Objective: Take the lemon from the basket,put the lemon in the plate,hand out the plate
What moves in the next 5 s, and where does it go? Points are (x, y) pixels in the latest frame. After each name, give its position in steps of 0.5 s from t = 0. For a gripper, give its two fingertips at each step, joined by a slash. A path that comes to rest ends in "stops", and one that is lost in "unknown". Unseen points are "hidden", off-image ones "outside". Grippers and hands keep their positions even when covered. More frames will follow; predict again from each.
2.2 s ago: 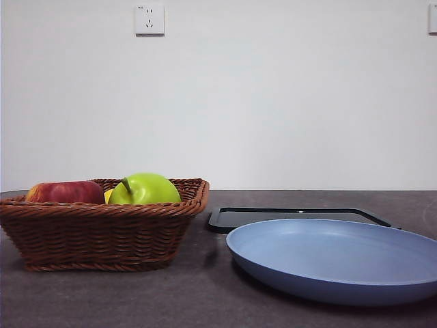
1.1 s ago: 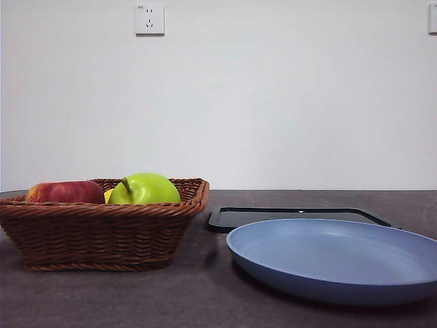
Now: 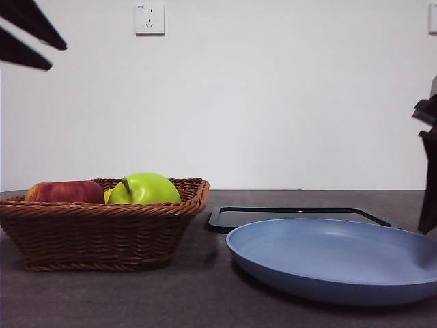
yellow lemon: (125, 204) (125, 204) (125, 204) (125, 204) (125, 204) (179, 129) (250, 54) (312, 144) (319, 150) (298, 156) (276, 190)
blue plate: (340, 260) (338, 260) (338, 238) (343, 196) (344, 187) (340, 178) (335, 168) (337, 174) (335, 177) (314, 178) (287, 203)
left gripper: (51, 67)/(66, 47) (38, 84)/(71, 46) (52, 99)/(90, 67) (88, 150)/(128, 136) (108, 201)/(141, 198) (160, 133)/(203, 125) (227, 61)/(283, 49) (290, 147)/(349, 150) (256, 111)/(305, 108) (188, 21)/(193, 18) outside
right gripper: (421, 233)/(425, 234) (418, 247)/(427, 252) (428, 233)/(436, 242) (436, 189)/(436, 200) (436, 179)/(436, 189) (433, 174)/(436, 185) (428, 169)/(436, 179) (435, 172)/(436, 182) (429, 171)/(432, 181) (390, 169)/(396, 177) (342, 198)/(349, 202)

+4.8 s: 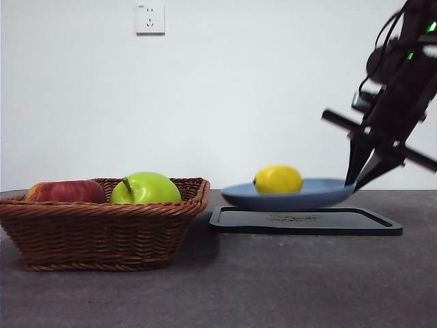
yellow lemon: (278, 181) (275, 197) stops
blue plate: (289, 195) (284, 210) stops
right gripper: (345, 187)/(352, 193) (339, 194)/(354, 200) (344, 134)/(385, 144) (361, 30)/(436, 33) (395, 41)/(436, 44) (399, 64)/(436, 67) stops

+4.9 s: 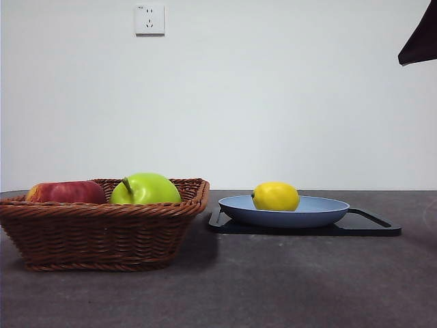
right gripper: (400, 64)/(436, 67) (400, 63)/(436, 67) (411, 52)/(436, 56) outside outside outside outside outside outside outside outside

